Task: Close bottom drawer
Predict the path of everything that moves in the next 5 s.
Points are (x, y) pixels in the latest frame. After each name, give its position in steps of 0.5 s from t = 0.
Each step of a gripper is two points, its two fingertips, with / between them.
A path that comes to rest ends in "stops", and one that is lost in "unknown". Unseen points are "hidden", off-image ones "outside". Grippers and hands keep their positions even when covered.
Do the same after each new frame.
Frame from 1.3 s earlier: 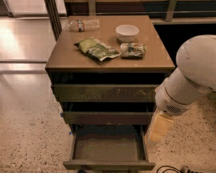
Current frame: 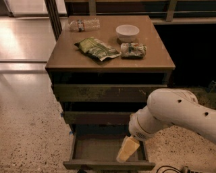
robot gripper with yellow fingers: (131, 116)/(120, 160) (124, 126)/(112, 172) (124, 129)/(112, 172) (124, 133)/(111, 171) (123, 140)/(112, 166) (123, 145)/(113, 160) (122, 149)/(113, 159) (120, 154)/(112, 163) (118, 161)/(110, 167) (115, 168)/(107, 172) (107, 170)/(99, 172)

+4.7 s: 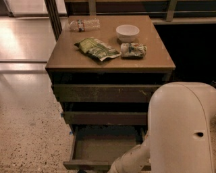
dark grey drawer: (109, 149) (109, 149) (109, 149) (109, 149) (109, 149) (109, 149) (109, 149) (109, 149) (109, 149) (109, 145) (109, 143)
robot gripper with yellow fingers: (114, 170)/(107, 172) (103, 171)/(96, 172) (98, 170)/(90, 172) (97, 170)/(88, 172) (99, 170)/(91, 172) (102, 167)/(96, 171) (103, 166)/(98, 171) (104, 168)/(98, 172) (104, 168)/(99, 172) (103, 165)/(98, 170) (103, 163)/(99, 168)

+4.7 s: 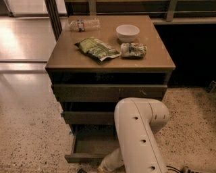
dark grey drawer: (109, 143) (109, 143) (109, 143) (109, 142) (109, 137) (109, 131) (109, 131) (109, 131) (109, 128) stops
robot gripper with yellow fingers: (103, 164)/(98, 169) (103, 163)/(99, 167) (104, 162)/(100, 166) (106, 159)/(101, 163) (107, 154)/(102, 158) (107, 150)/(103, 153) (107, 149)/(103, 152) (109, 144)/(105, 147) (110, 141)/(106, 144) (110, 140)/(106, 143) (108, 138)/(105, 141)

